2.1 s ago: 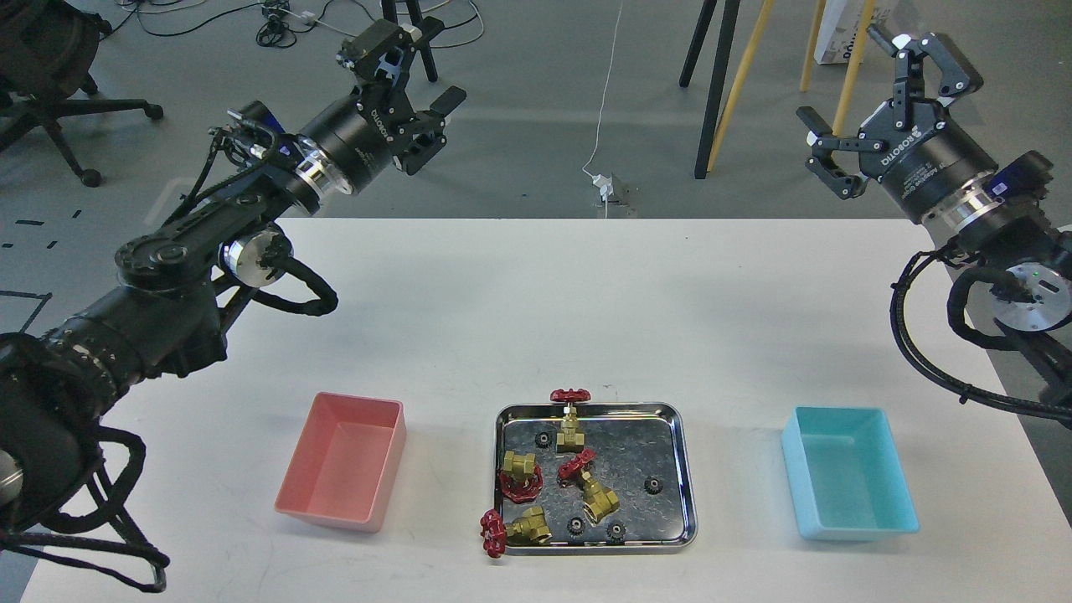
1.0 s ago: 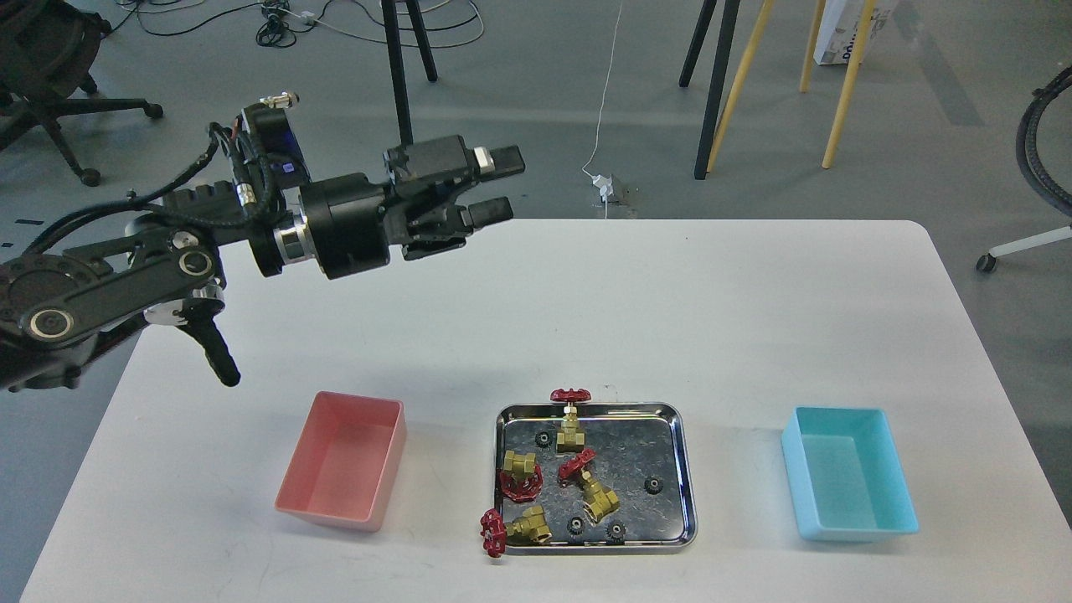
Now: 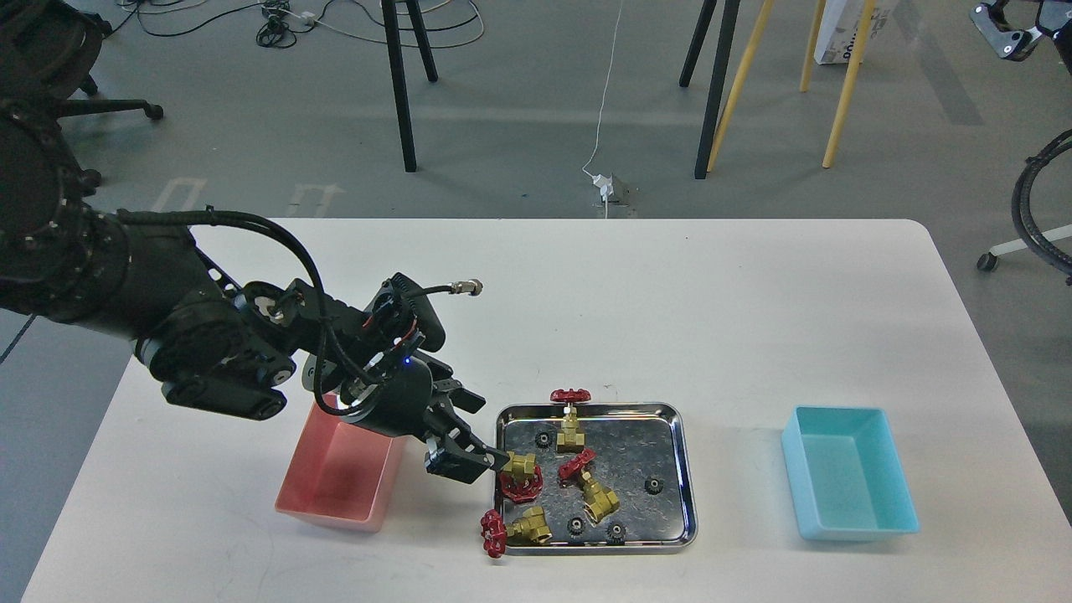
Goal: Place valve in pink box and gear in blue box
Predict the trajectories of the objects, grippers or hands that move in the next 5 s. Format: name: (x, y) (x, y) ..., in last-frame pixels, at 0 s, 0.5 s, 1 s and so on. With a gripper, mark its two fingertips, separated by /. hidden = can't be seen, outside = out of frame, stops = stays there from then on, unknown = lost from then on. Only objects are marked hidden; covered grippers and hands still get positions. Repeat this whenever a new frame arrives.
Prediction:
brass valve with red handwheel: (519, 476) (519, 476) (519, 476) (519, 476) (519, 475) (520, 469) (516, 449) (469, 369) (352, 392) (342, 448) (351, 450)
robot's left gripper: (488, 464)/(465, 414) (500, 483)/(477, 434) (510, 491)/(487, 442) (511, 486)/(493, 448) (516, 481)/(503, 453) (516, 473)/(509, 458) (512, 447)/(505, 435) (462, 361)/(454, 350) (329, 399)/(321, 387) (327, 451)/(318, 439) (339, 457)/(324, 436)

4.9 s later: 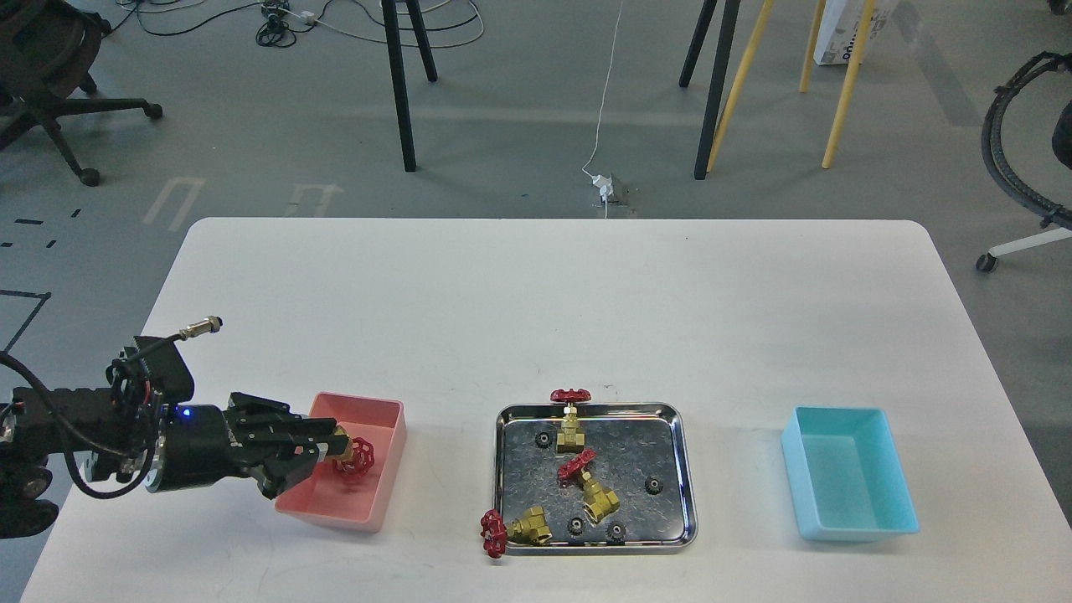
brass valve with red handwheel: (348, 451) (372, 449) stops
robot's left gripper: (337, 456)/(322, 436) (347, 415)/(325, 389) (404, 128)/(389, 153) (519, 32)/(548, 94) (506, 57)/(537, 116) (503, 67)/(533, 126) (498, 83)/(528, 141) (493, 93)/(522, 151) (490, 100)/(520, 157) (489, 107)/(519, 164) (488, 108)/(518, 165)
robot's right gripper: outside outside (661, 172)/(704, 179) (668, 488)/(686, 426) (650, 486)/(655, 442) (643, 500)/(647, 460) (640, 507)/(644, 471) (634, 499)/(636, 483) (631, 500)/(634, 476) (628, 505)/(633, 475) (638, 509)/(643, 478)

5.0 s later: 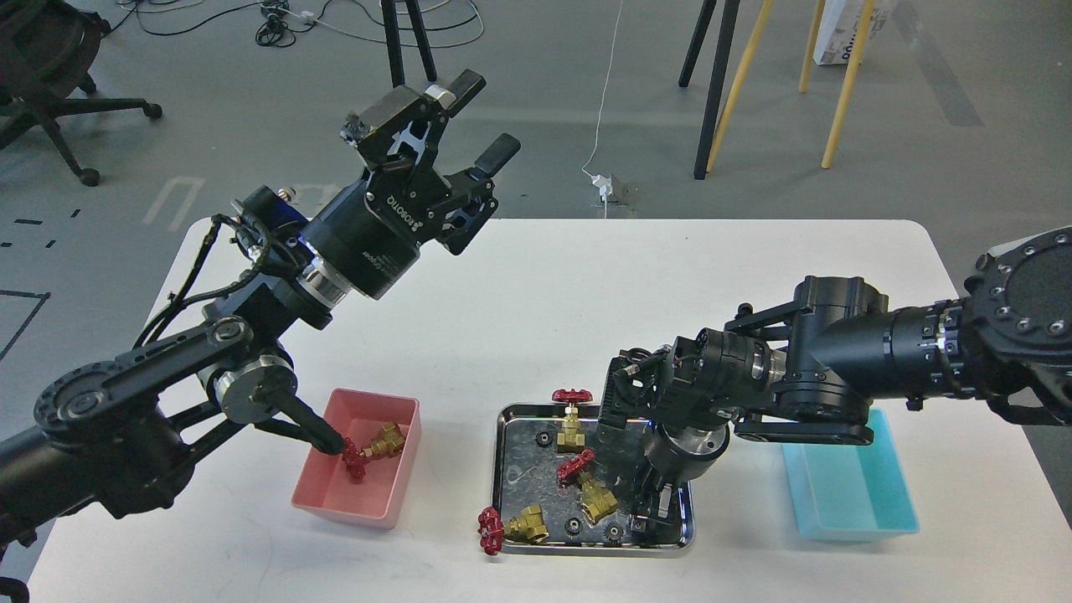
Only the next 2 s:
small black gear: hidden hidden (685, 402) (809, 446) (819, 481)
robot's left gripper: (488, 108)/(518, 165) (486, 111)/(515, 167) (486, 116)/(515, 172) (508, 122)/(536, 178) (508, 134)/(536, 190)
robot's right gripper: (638, 509)/(643, 478) (642, 498)/(642, 497) (666, 403)/(666, 402) (875, 447)/(878, 440) (814, 451)/(853, 400)

